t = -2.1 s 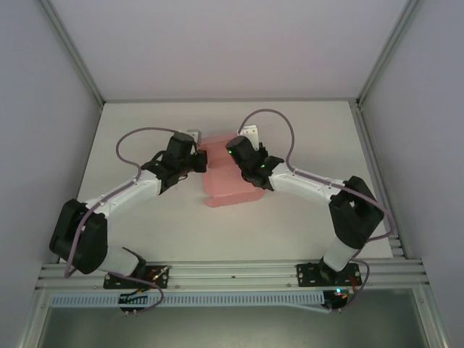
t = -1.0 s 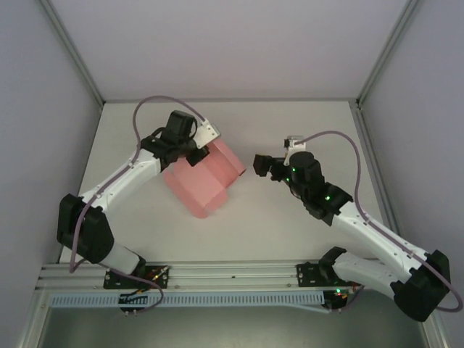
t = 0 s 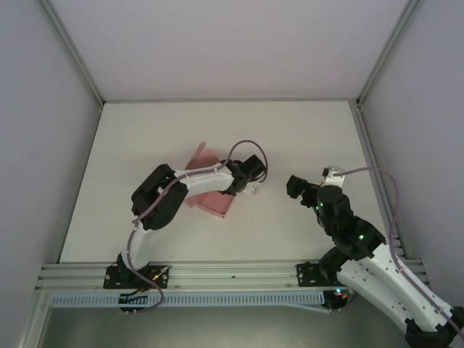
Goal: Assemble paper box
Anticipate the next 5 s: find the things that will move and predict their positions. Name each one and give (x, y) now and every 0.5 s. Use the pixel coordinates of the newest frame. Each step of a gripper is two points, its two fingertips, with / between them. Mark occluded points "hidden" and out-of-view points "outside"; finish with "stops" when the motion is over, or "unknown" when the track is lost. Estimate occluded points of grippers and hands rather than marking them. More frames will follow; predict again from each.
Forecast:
pink paper box: (211, 185) (214, 185) (218, 185) (220, 186) (220, 186) (219, 184) (218, 168) (225, 163) (225, 163) (225, 163) (227, 156)
robot's left gripper: (228, 176)/(228, 176) (234, 173)/(234, 174) (239, 156)/(237, 175) (205, 123)/(227, 145) (153, 150)/(180, 146) (151, 152)/(177, 147) (149, 151)/(176, 145) (160, 149)/(185, 146) (178, 140)/(200, 145) (191, 143)/(202, 148) (200, 146)/(200, 146)
robot's right gripper: (295, 174)/(321, 180) (299, 175)/(325, 182) (298, 178)/(323, 184) (280, 175)/(307, 175) (232, 171)/(251, 157) (226, 176)/(235, 167) (239, 174)/(242, 173) (243, 176)/(251, 175) (244, 144)/(265, 140) (239, 144)/(253, 137) (244, 143)/(246, 142)

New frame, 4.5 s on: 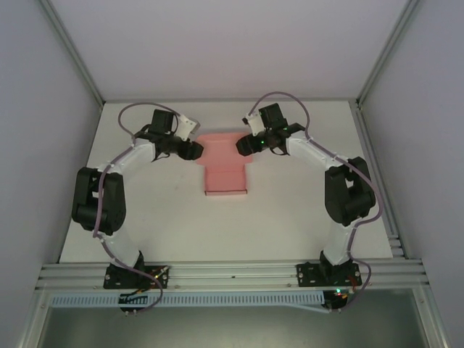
pink paper box: (225, 163) (227, 156) (228, 148) (229, 141) (229, 147) (228, 155) (228, 166) (227, 168) stops
robot's left gripper: (192, 143)/(202, 148) (200, 146)/(200, 146) (204, 133)/(204, 133) (208, 126)/(208, 126) (212, 132)/(212, 132) (212, 147)/(212, 147) (208, 156)/(217, 157) (191, 160)/(215, 162) (175, 132)/(202, 129) (181, 146)/(204, 141) (197, 164)/(213, 160)
robot's right gripper: (239, 144)/(253, 137) (245, 143)/(246, 143) (248, 133)/(248, 132) (248, 125)/(248, 125) (248, 132)/(248, 132) (248, 146)/(249, 146) (242, 155)/(248, 155) (238, 169)/(255, 165) (236, 153)/(262, 146) (238, 141)/(263, 141) (238, 163)/(262, 163)

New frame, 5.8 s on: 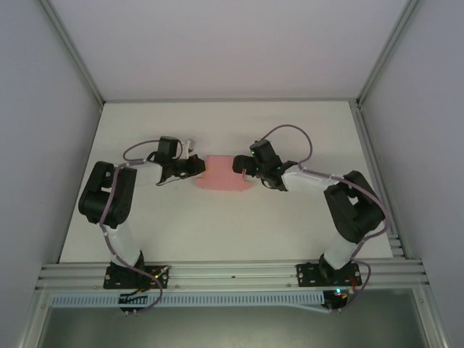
pink paper box: (224, 173) (222, 172) (220, 172) (230, 174) (243, 177) (247, 177) (245, 177) (243, 177) (236, 185) (232, 191) (233, 192)
robot's left gripper: (207, 165)/(207, 165) (202, 168)/(202, 168) (202, 167)/(202, 167) (193, 149)/(206, 145) (226, 149)/(242, 172) (234, 167)/(243, 195) (231, 168)/(238, 192) (231, 173)/(234, 183) (222, 177)/(224, 188) (224, 185)/(225, 196) (226, 185)/(226, 195)
robot's right gripper: (238, 161)/(261, 164) (232, 161)/(251, 169) (226, 160)/(234, 166) (233, 157)/(238, 161) (252, 164)/(258, 171) (255, 165)/(258, 175) (253, 166)/(256, 176) (252, 164)/(259, 182) (284, 141)/(301, 151) (258, 175)/(273, 166) (252, 178)/(261, 170)

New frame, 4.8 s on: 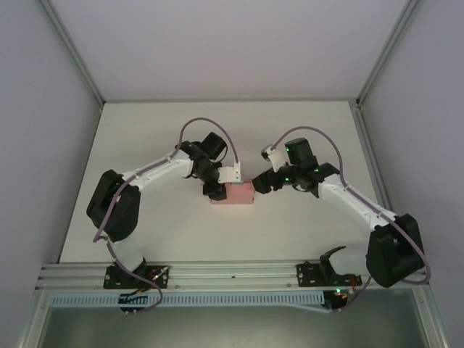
robot's left gripper: (226, 185)/(226, 195) (226, 184)/(226, 195) (226, 184)/(226, 194) (225, 183)/(226, 193) (227, 180)/(228, 192) (220, 164)/(228, 184) (206, 172)/(213, 179) (211, 177)/(212, 178) (212, 177)/(212, 177) (211, 174)/(211, 174) (211, 180)/(211, 180)
robot's right gripper: (253, 180)/(265, 171) (252, 176)/(255, 173) (256, 178)/(256, 178) (252, 176)/(252, 176) (255, 177)/(255, 177) (254, 176)/(254, 176) (254, 176)/(254, 176) (254, 177)/(254, 177) (254, 178)/(255, 178) (253, 180)/(253, 180) (253, 182)/(253, 182)

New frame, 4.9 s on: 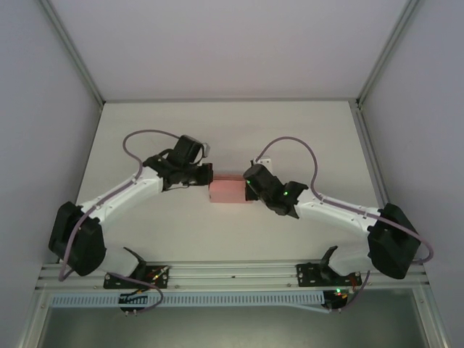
pink paper box: (231, 189) (232, 191) (233, 191) (233, 191) (233, 191) (233, 191) (234, 190) (235, 189) (235, 187) (235, 184) (242, 179)
robot's left gripper: (211, 176)/(211, 176) (211, 190)/(211, 190) (213, 189)/(213, 189) (214, 189)/(214, 189) (203, 191)/(221, 195) (193, 182)/(215, 181) (207, 187)/(214, 186) (214, 182)/(214, 182) (214, 181)/(214, 181) (210, 180)/(214, 180) (199, 171)/(218, 171)
robot's right gripper: (252, 181)/(252, 181) (251, 189)/(255, 187) (243, 183)/(265, 180) (256, 180)/(275, 182) (256, 182)/(271, 185) (256, 182)/(270, 185) (255, 182)/(267, 183) (255, 183)/(262, 182) (254, 182)/(261, 180) (253, 178)/(260, 177) (255, 181)/(269, 179)

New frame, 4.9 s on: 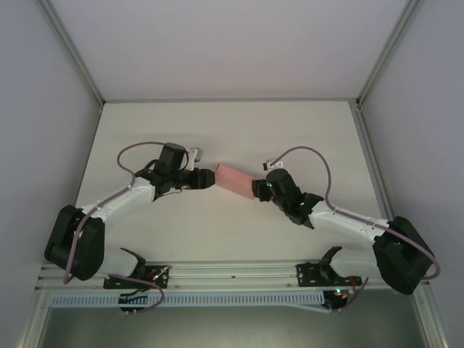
pink paper box: (237, 181) (249, 175) (249, 175) (249, 174) (246, 171) (244, 168) stops
robot's left gripper: (205, 178)/(215, 177) (182, 148)/(206, 147) (164, 146)/(190, 143) (160, 151)/(186, 147) (159, 152)/(185, 149) (153, 154)/(180, 150) (151, 155)/(178, 151) (147, 150)/(175, 146) (112, 160)/(139, 152) (118, 170)/(144, 165) (123, 159)/(149, 156)
robot's right gripper: (255, 180)/(265, 178) (250, 171)/(273, 167) (236, 159)/(262, 156) (240, 174)/(252, 170) (243, 170)/(248, 161) (244, 166)/(244, 153) (243, 179)/(244, 155) (244, 170)/(252, 142) (303, 155)/(331, 151) (308, 159)/(335, 160) (313, 159)/(339, 162)

